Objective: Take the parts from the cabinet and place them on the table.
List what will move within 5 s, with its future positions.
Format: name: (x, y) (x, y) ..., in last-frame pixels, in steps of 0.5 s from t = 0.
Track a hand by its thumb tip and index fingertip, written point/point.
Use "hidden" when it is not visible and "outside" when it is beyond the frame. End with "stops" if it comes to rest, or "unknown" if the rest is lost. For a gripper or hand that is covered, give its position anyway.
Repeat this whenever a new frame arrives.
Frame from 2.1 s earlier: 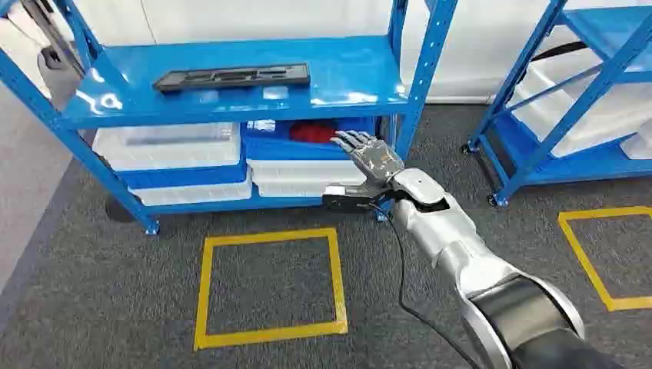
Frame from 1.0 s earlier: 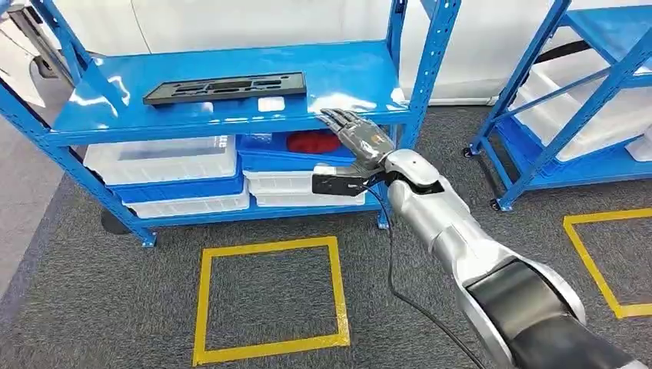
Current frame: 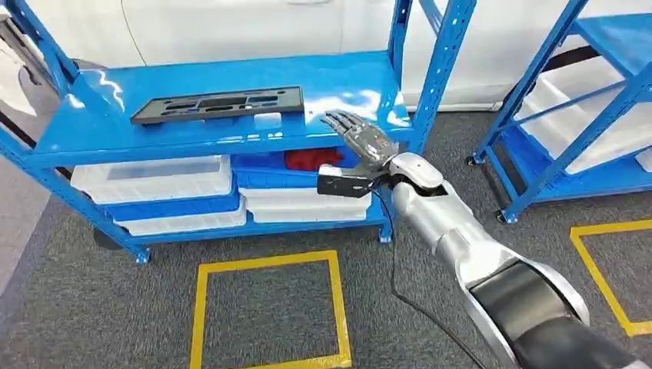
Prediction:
black plastic license plate bracket: (220, 104) (218, 114) (216, 125) (209, 138) (202, 152) (205, 164) (197, 180) (227, 180) (257, 180) (287, 179) (293, 180)
right robot hand: (323, 169)/(321, 119) (321, 171)/(318, 122) (318, 173)/(315, 123) (316, 171)/(312, 121) (314, 168)/(309, 118) (310, 168)/(305, 117) (316, 171)/(312, 119) (312, 174)/(307, 122) (308, 176)/(302, 125) (305, 178)/(297, 127) (309, 204)/(303, 151)

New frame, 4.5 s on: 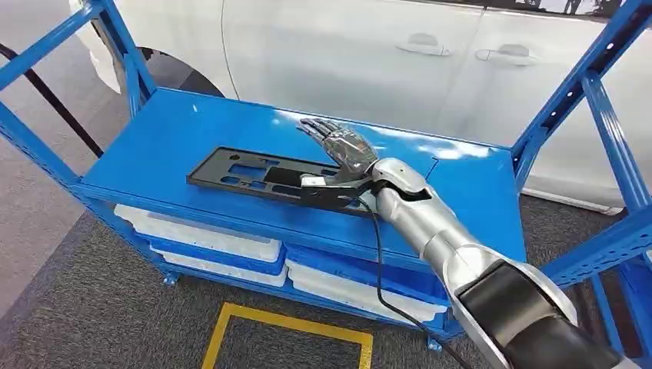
black plastic license plate bracket: (287, 179) (293, 180) (299, 181) (305, 182) (304, 183) (306, 176) (300, 175) (303, 174) (310, 175) (315, 177) (318, 179)
right robot hand: (305, 178)/(297, 127) (309, 204)/(303, 151) (314, 230)/(308, 174) (319, 256)/(313, 198) (320, 246)/(314, 190) (315, 235)/(307, 177) (310, 235)/(305, 179) (307, 225)/(300, 169) (313, 214)/(300, 159) (319, 208)/(305, 161) (324, 205)/(313, 171)

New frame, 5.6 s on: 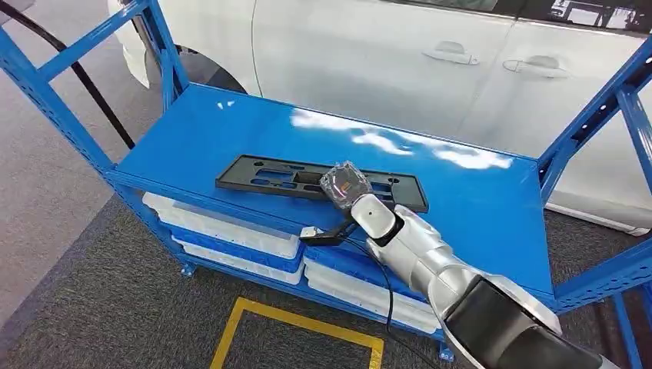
black plastic license plate bracket: (321, 181) (283, 120) (267, 47) (285, 30) (316, 76) (320, 88) (337, 85) (337, 80) (334, 74) (327, 68) (326, 66)
right robot hand: (329, 203)/(322, 183) (308, 138)/(305, 121) (294, 53)/(302, 47) (316, 41)/(327, 34) (358, 110)/(360, 88) (360, 120)/(361, 98) (370, 109)/(373, 90) (369, 107)/(372, 88) (366, 104)/(369, 84) (360, 98)/(365, 78) (360, 96)/(364, 77)

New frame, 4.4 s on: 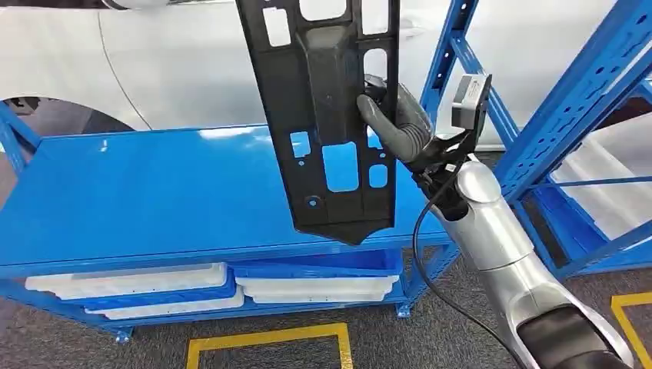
black plastic license plate bracket: (327, 68) (326, 66) (325, 65) (324, 65) (331, 62) (335, 64) (343, 61) (345, 61) (347, 57) (349, 52) (350, 49)
right robot hand: (361, 99)/(365, 78) (360, 96)/(364, 77) (359, 93)/(364, 76) (358, 95)/(363, 75) (363, 90)/(368, 72) (367, 95)/(372, 76) (374, 93)/(379, 74) (375, 93)/(381, 75) (378, 88)/(383, 70) (380, 84)/(386, 66) (382, 81)/(388, 63)

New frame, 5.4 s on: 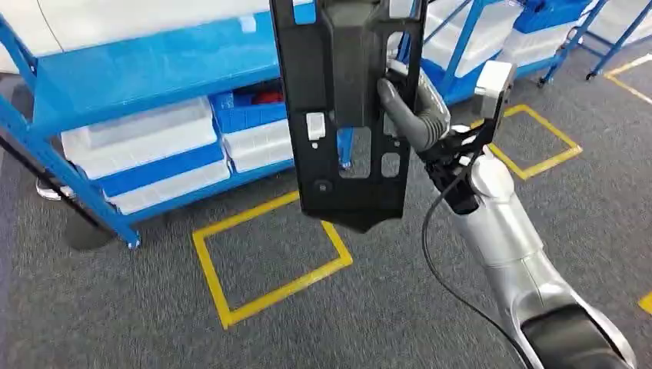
black plastic license plate bracket: (349, 51) (358, 55) (374, 59) (396, 66) (411, 90) (439, 122) (472, 160) (484, 175) (484, 174) (482, 168) (477, 172)
right robot hand: (381, 83)/(387, 64) (389, 88)/(395, 68) (404, 92)/(411, 72) (424, 98)/(431, 81) (435, 124)/(444, 107) (457, 161)/(468, 143) (486, 207)/(502, 188) (498, 229)/(514, 209) (497, 228)/(514, 207) (495, 221)/(512, 200) (491, 228)/(509, 205)

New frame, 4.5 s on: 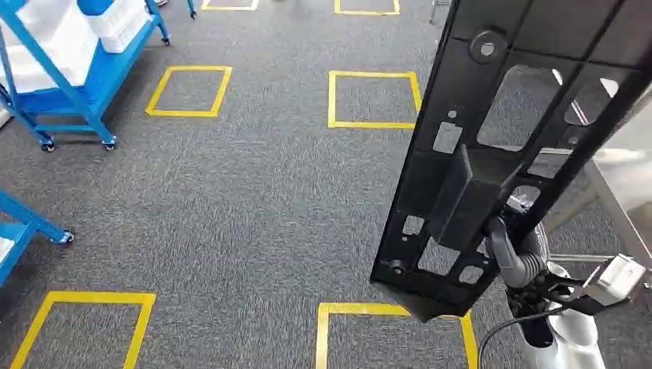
black plastic license plate bracket: (482, 168) (477, 172) (473, 176) (468, 167) (465, 161) (469, 168) (470, 167) (470, 161) (474, 159) (479, 158) (481, 159)
right robot hand: (495, 221)/(512, 200) (491, 228)/(509, 205) (486, 234)/(506, 210) (483, 223)/(504, 200) (482, 215)/(502, 193) (485, 221)/(504, 199) (486, 220)/(505, 198) (486, 216)/(505, 193) (489, 211)/(509, 188) (493, 207)/(513, 183) (495, 208)/(515, 186)

